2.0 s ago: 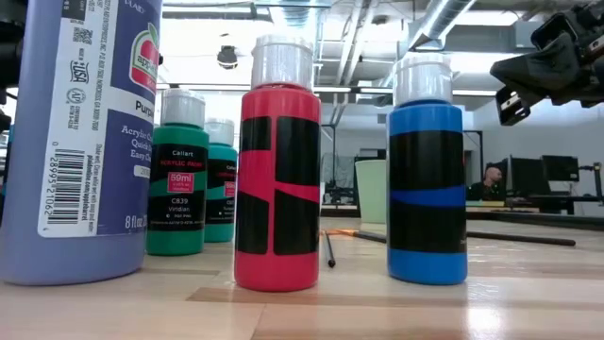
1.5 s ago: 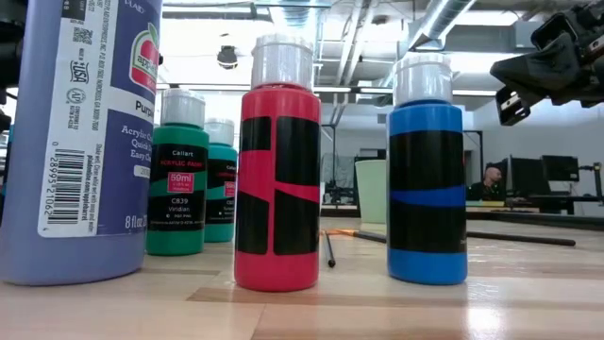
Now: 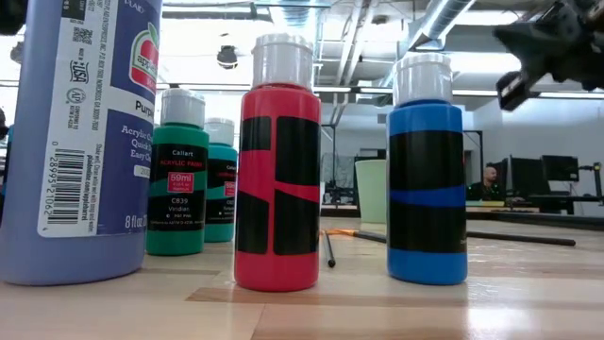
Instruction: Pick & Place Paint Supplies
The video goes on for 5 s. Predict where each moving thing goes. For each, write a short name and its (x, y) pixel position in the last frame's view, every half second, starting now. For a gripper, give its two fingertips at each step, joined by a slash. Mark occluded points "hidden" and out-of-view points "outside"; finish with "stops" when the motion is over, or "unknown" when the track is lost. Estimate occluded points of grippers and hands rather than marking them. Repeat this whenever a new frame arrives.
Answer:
robot's left gripper: outside outside (221, 17)/outside (205, 87)/(194, 62) (188, 127)/(181, 113) (192, 139)/(185, 128) (198, 129)/(197, 127) (195, 136)/(194, 134) (196, 139)/(196, 139) (211, 102)/(211, 102) (243, 53)/(243, 53)
robot's right gripper: (497, 26)/(496, 27) outside (479, 24)/(473, 35) (479, 24)/(470, 45) (474, 35)/(467, 56) (472, 42)/(466, 60) stops

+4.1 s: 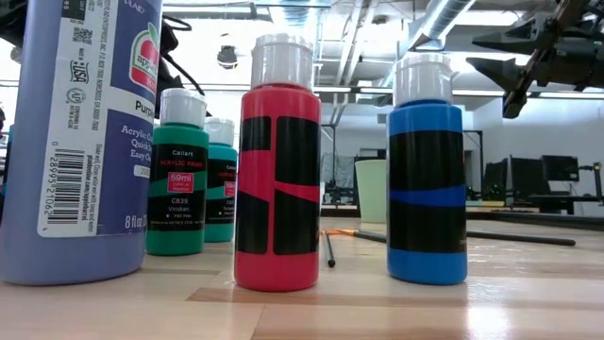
large turquoise paint bottle: hidden (223, 83) (246, 93) hidden hidden hidden hidden hidden hidden hidden hidden
robot's left gripper: (197, 139)/(197, 139) (216, 89)/(216, 89) (251, 61)/(251, 61) (282, 109)/(282, 109) (288, 126)/(288, 126) (290, 134)/(290, 134) (289, 136)/(289, 136) (277, 85)/(282, 80) (272, 138)/(283, 134) (276, 163)/(288, 162) (279, 170)/(289, 168)
robot's right gripper: (472, 43)/(466, 59) (472, 43)/(466, 59) (472, 43)/(466, 59) (470, 50)/(465, 66) (470, 50)/(465, 66) (470, 51)/(465, 67) (470, 52)/(465, 68) (471, 49)/(464, 71) stops

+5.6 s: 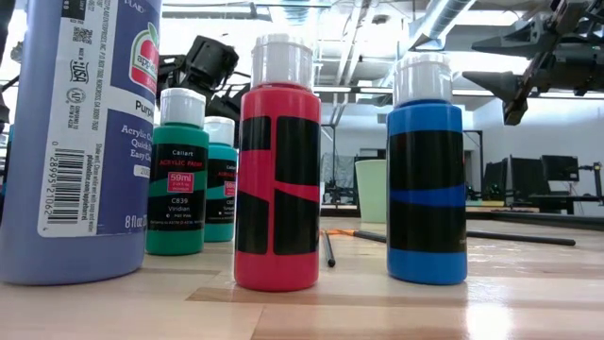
robot's left gripper: (278, 173)/(282, 172) (279, 173)/(280, 172) (278, 172)/(281, 172) (278, 168)/(284, 169) (277, 149)/(287, 148) (269, 104)/(279, 98) (215, 22)/outside (176, 19)/outside (171, 83)/(167, 64) (168, 66)/(166, 62) outside
robot's right gripper: (471, 49)/(463, 73) (471, 50)/(463, 72) (471, 50)/(464, 72) (471, 49)/(463, 72) (471, 48)/(463, 73) (474, 33)/(464, 60) outside/(415, 16) outside outside outside outside

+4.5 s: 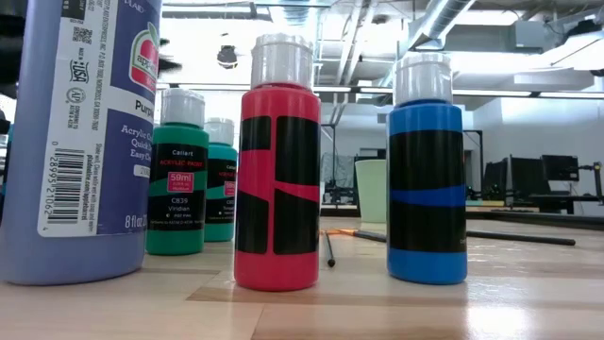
large purple paint bottle: (84, 130) (84, 130) (84, 130) (84, 130) (80, 129) (74, 129) (66, 104) (137, 55) (227, 2) (280, 27) hidden
robot's left gripper: (168, 66)/(166, 62) outside outside outside outside outside (151, 12)/(151, 12) (156, 20)/(156, 20) (150, 67)/(150, 67) stops
robot's right gripper: outside outside outside outside outside outside outside outside outside (275, 11)/(278, 18) (258, 52)/(263, 57)

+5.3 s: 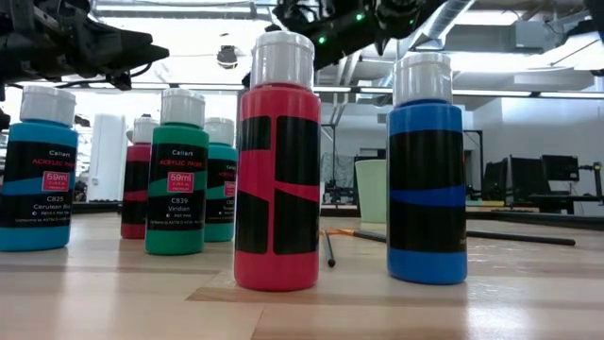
robot's right gripper: (245, 84)/(251, 87) (246, 92)/(252, 94) (248, 93)/(254, 96) (241, 107)/(248, 110) (244, 121)/(251, 123) (243, 131)/(250, 132) (246, 132)/(253, 133) (244, 127)/(259, 132) outside/(267, 20) outside outside

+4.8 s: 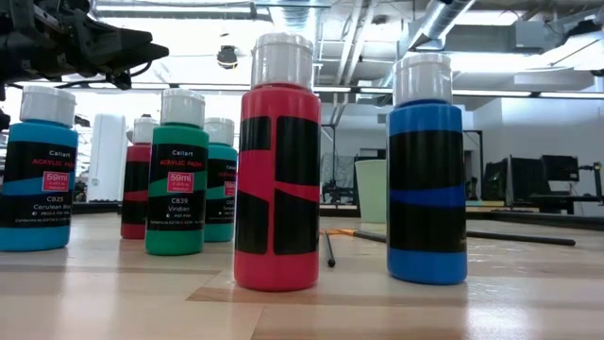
small dark blue paint bottle: (426, 172) (426, 172) (419, 171) (418, 170) (439, 170) (452, 173) (458, 174) stops
robot's right gripper: outside (420, 3)/(381, 69) (401, 77)/(373, 113) (401, 85)/(379, 111) (416, 133)/(392, 150) (408, 136)/(391, 149) (407, 99)/(375, 132) (474, 33)/(424, 77) (453, 56)/(412, 93) (467, 43)/(423, 80) (456, 67)/(415, 96)

